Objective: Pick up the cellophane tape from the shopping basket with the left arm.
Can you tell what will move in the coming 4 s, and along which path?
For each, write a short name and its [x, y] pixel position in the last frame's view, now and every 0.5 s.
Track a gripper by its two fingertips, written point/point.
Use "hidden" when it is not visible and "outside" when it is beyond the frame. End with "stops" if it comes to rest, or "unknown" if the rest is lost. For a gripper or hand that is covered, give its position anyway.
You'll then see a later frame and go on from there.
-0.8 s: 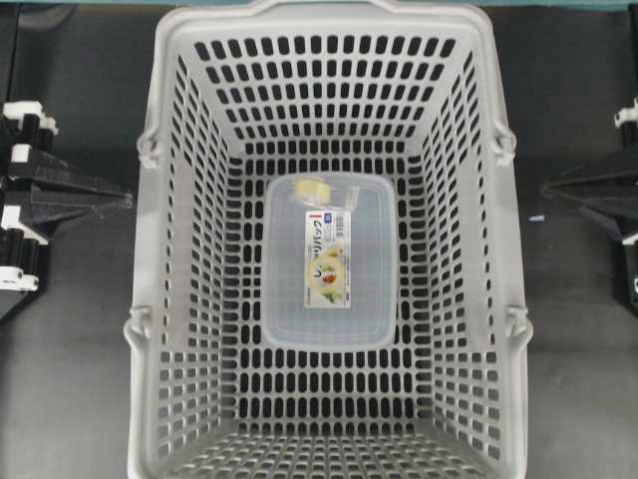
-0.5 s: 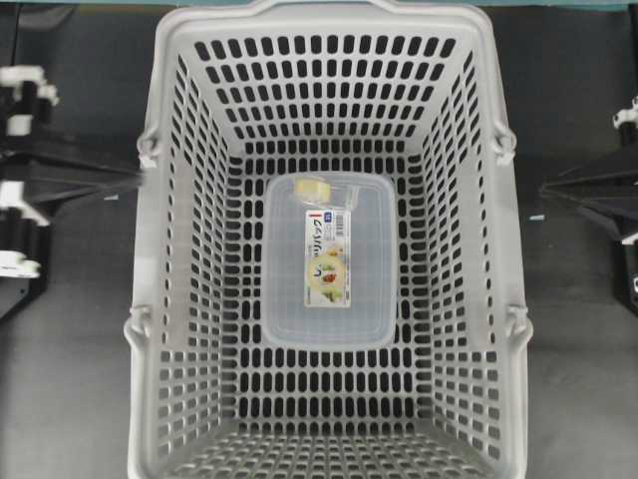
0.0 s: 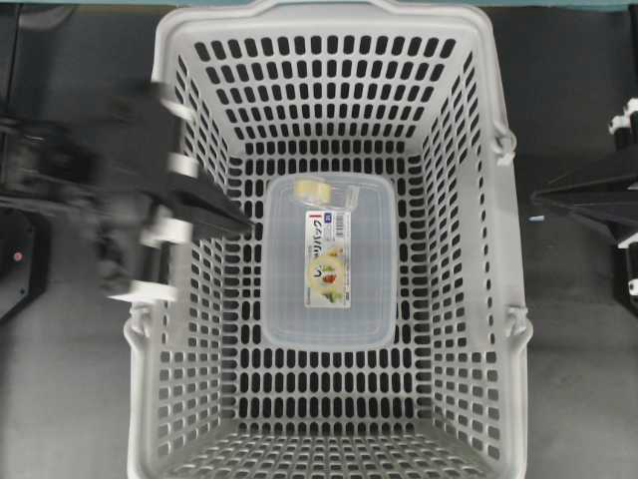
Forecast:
yellowish cellophane tape roll: [326, 272] [326, 272] [326, 272] [326, 272] [329, 267] [333, 257] [332, 251] stops
robot's left gripper: [256, 223]/[255, 230] [316, 242]/[314, 256] [333, 230]/[323, 301] [337, 244]/[328, 310] [342, 254]/[336, 295] [352, 225]/[345, 275] [348, 221]/[341, 272] stops
robot's right gripper: [561, 192]/[560, 177] [562, 227]/[557, 148] [564, 231]/[558, 143] stops

